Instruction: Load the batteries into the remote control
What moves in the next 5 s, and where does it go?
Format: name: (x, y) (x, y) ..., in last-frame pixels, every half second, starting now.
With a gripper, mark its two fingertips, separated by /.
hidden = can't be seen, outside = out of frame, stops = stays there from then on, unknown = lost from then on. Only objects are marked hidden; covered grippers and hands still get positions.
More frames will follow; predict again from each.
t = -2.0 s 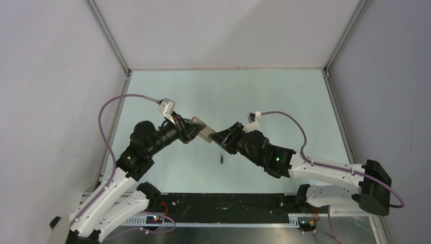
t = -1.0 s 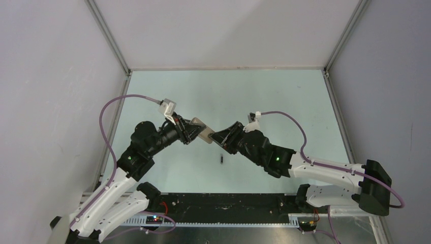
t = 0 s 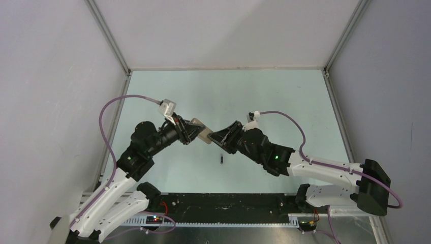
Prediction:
beige remote control: (203, 131) (203, 131) (203, 131) (204, 133) (211, 140) (202, 152) (199, 155) (199, 157) (202, 162) (202, 166) (201, 166)
beige battery cover: (207, 135) (207, 136) (207, 136) (208, 138) (215, 145) (206, 157) (203, 160) (204, 161) (207, 165) (208, 169) (207, 169)
robot's left gripper: (202, 124)/(205, 125) (202, 124)/(205, 126) (202, 125)/(205, 126) (203, 124)/(206, 126) (214, 133)/(217, 133) (199, 145)/(202, 144) (195, 149)/(197, 148) (197, 149)/(199, 148) (193, 160)/(202, 154) (186, 162)/(197, 152) (179, 162)/(190, 156)
robot's right gripper: (209, 134)/(213, 138) (210, 135)/(212, 138) (209, 136)/(213, 140) (210, 136)/(215, 141) (224, 145)/(234, 152) (219, 155)/(228, 159) (208, 157)/(211, 158) (217, 161)/(219, 161) (223, 159)/(225, 159) (217, 159)/(224, 159) (209, 163)/(214, 164)

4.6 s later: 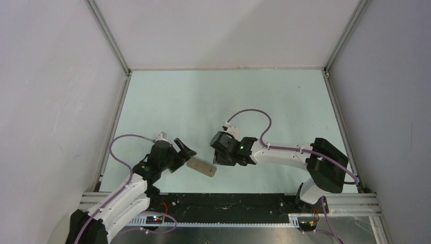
robot's left gripper: (183, 162)/(195, 153) (180, 162)/(191, 157) (188, 162)/(195, 159) (190, 162)/(195, 160) stops
robot's right gripper: (214, 161)/(222, 162) (207, 163)/(212, 164) (207, 166)/(212, 168) (209, 167)/(214, 168) (210, 167)/(215, 169) (212, 168)/(215, 169) (210, 167)/(214, 169) (210, 167)/(214, 169) (212, 167)/(217, 169) stops

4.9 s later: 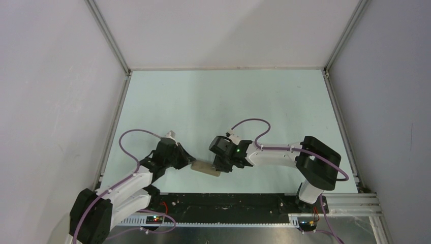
robot's left gripper: (193, 161)/(195, 160) (193, 161)/(195, 160) (193, 161)/(195, 160) (193, 161)/(195, 160) (193, 163)/(196, 161) (191, 167)/(200, 161) (191, 169)/(197, 165) (192, 170)/(199, 166) stops
robot's right gripper: (213, 167)/(217, 169) (212, 168)/(216, 169) (211, 167)/(216, 170) (204, 167)/(209, 169) (215, 169)/(221, 171) (213, 162)/(220, 163) stops

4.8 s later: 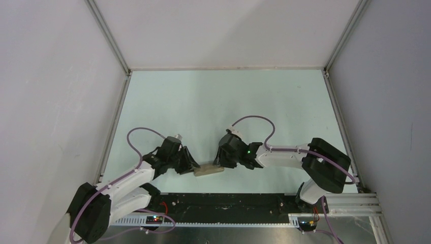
beige remote control: (209, 169) (209, 169) (209, 169) (208, 169) (209, 169) (209, 169) (209, 169) (210, 170) (210, 164) (217, 161) (216, 161)
beige battery cover: (215, 168) (215, 168) (215, 168) (217, 168) (223, 169) (228, 170) stops
robot's left gripper: (194, 170)/(199, 167) (195, 170)/(199, 167) (194, 169)/(199, 167) (194, 168)/(199, 166) (195, 168)/(199, 166) (195, 168)/(200, 166) (181, 159)/(194, 154) (169, 153)/(187, 146) (165, 155)/(181, 146) (172, 162)/(187, 153) (175, 161)/(190, 152)
robot's right gripper: (214, 165)/(219, 166) (213, 165)/(218, 166) (213, 164)/(218, 165) (210, 162)/(214, 164) (209, 156)/(213, 157) (213, 155)/(218, 156) (211, 167)/(224, 158) (212, 175)/(216, 160) (211, 167)/(215, 158) (215, 164)/(224, 162) (211, 163)/(225, 163)

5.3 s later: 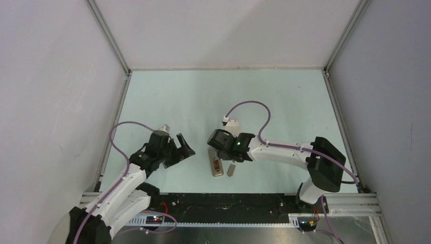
robot's left gripper: (179, 160)/(194, 153) (192, 163)/(206, 159) (196, 161)/(208, 157) (197, 162)/(208, 158) (197, 162)/(209, 159) (200, 161)/(209, 158) (199, 160)/(207, 157) stops
robot's right gripper: (219, 154)/(231, 154) (233, 154)/(239, 154) (233, 153)/(237, 152) (232, 155)/(234, 154) (228, 152)/(229, 152) (216, 155)/(217, 155) (213, 155)/(213, 154) (214, 157)/(214, 157) (215, 158)/(216, 158) (216, 161)/(218, 160) (215, 163)/(219, 161)

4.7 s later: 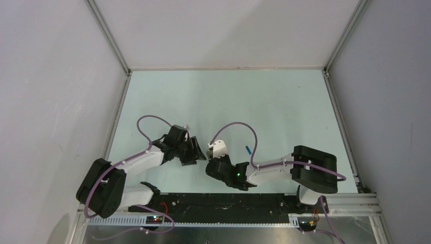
robot's left gripper: (197, 162)/(205, 158) (196, 162)/(206, 158) (197, 160)/(207, 156) (203, 157)/(208, 154) (206, 157)/(212, 154) (206, 158)/(214, 154) stops

